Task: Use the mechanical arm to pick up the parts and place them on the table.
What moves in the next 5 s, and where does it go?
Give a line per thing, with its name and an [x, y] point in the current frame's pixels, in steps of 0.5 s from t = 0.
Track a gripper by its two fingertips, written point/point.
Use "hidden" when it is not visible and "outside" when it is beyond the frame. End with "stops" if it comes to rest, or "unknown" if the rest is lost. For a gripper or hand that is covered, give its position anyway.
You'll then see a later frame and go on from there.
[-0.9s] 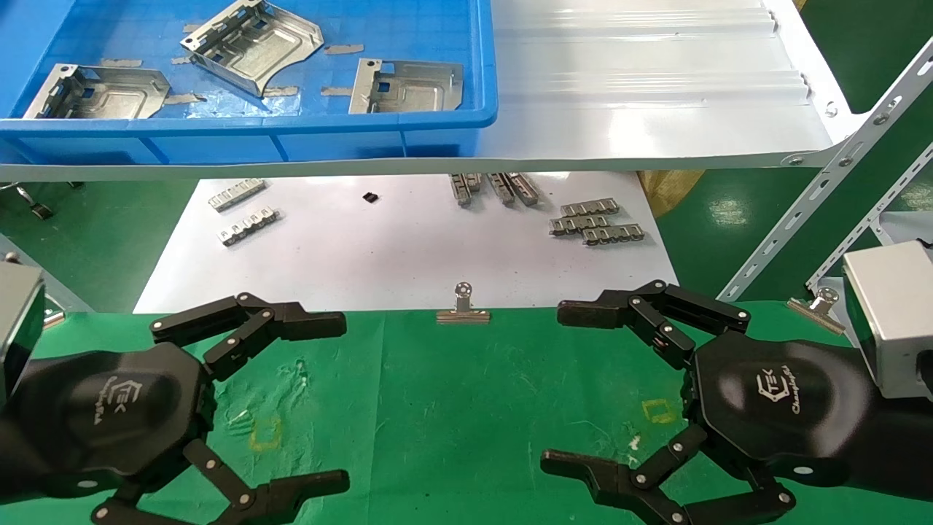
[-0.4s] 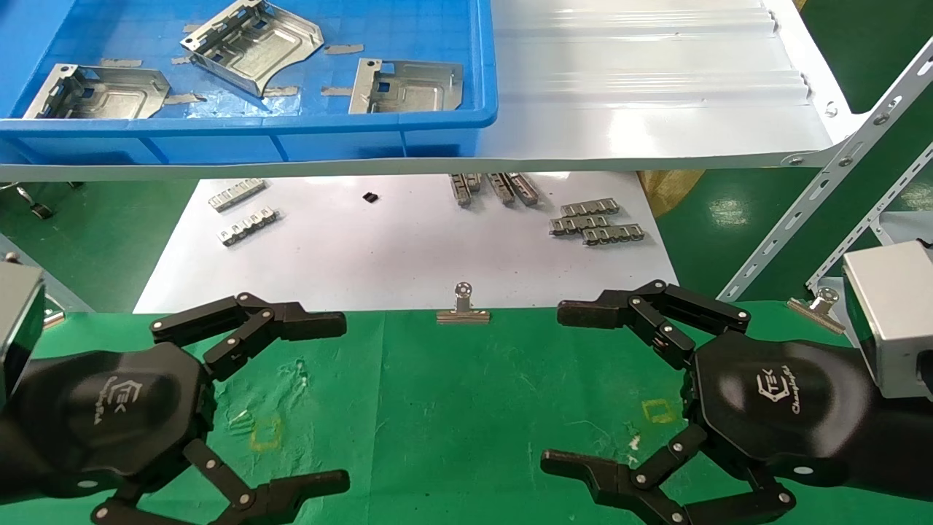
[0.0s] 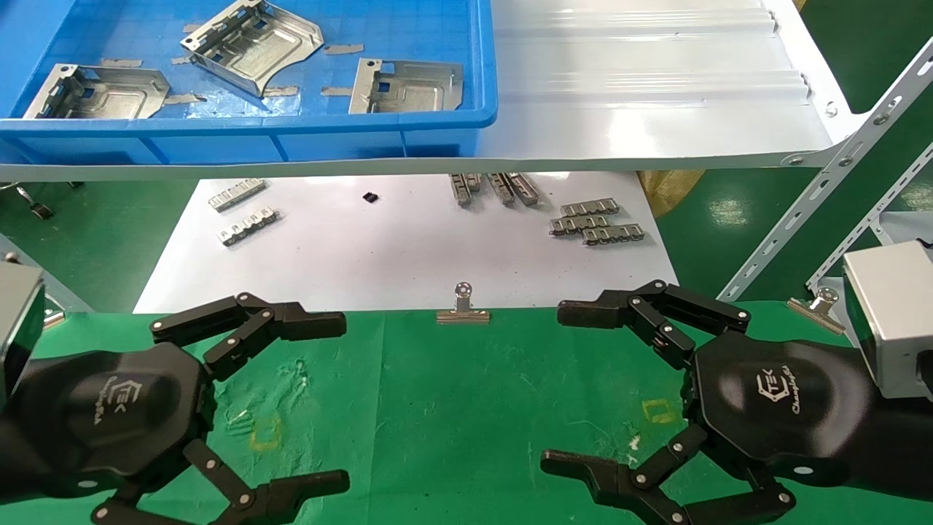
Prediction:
robot's left gripper: [350, 452]/[345, 325] [350, 452]/[345, 325] [350, 452]/[345, 325] [350, 452]/[345, 325] [350, 452]/[345, 325] [350, 452]/[345, 326] [361, 359]/[345, 247] [358, 48]/outside [307, 26]/outside [274, 24]/outside [248, 28]/[219, 8]
robot's right gripper: [603, 441]/[603, 325] [603, 441]/[603, 325] [603, 441]/[603, 325] [603, 441]/[603, 325] [603, 441]/[603, 325] [596, 432]/[598, 331] [583, 406]/[585, 348] [578, 383]/[579, 366] [578, 378]/[578, 372] [578, 381]/[579, 369] [582, 401]/[583, 351]

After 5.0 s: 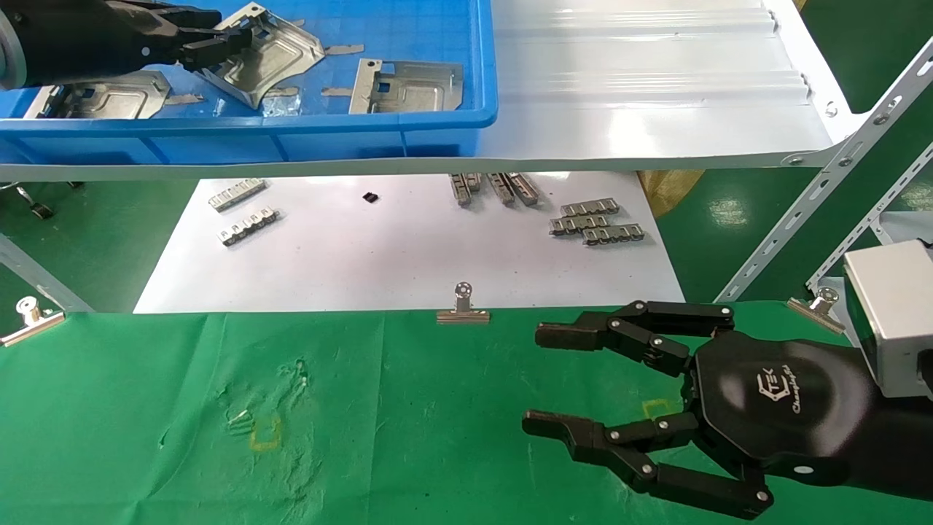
silver metal bracket: [258, 55] [264, 35] [290, 13] [318, 144] [286, 470] [257, 451] [259, 441] [261, 432] stops
robot's left gripper: [248, 28]/[219, 8] outside outside [308, 105]/[305, 94] [306, 377]/[308, 364] [276, 400]/[278, 390] [281, 397]/[282, 383] [288, 397]/[287, 365] [297, 404]/[291, 345] [321, 397]/[311, 322] [338, 393]/[326, 308]
robot's right gripper: [582, 401]/[583, 351] [594, 428]/[595, 333] [602, 440]/[603, 326] stops

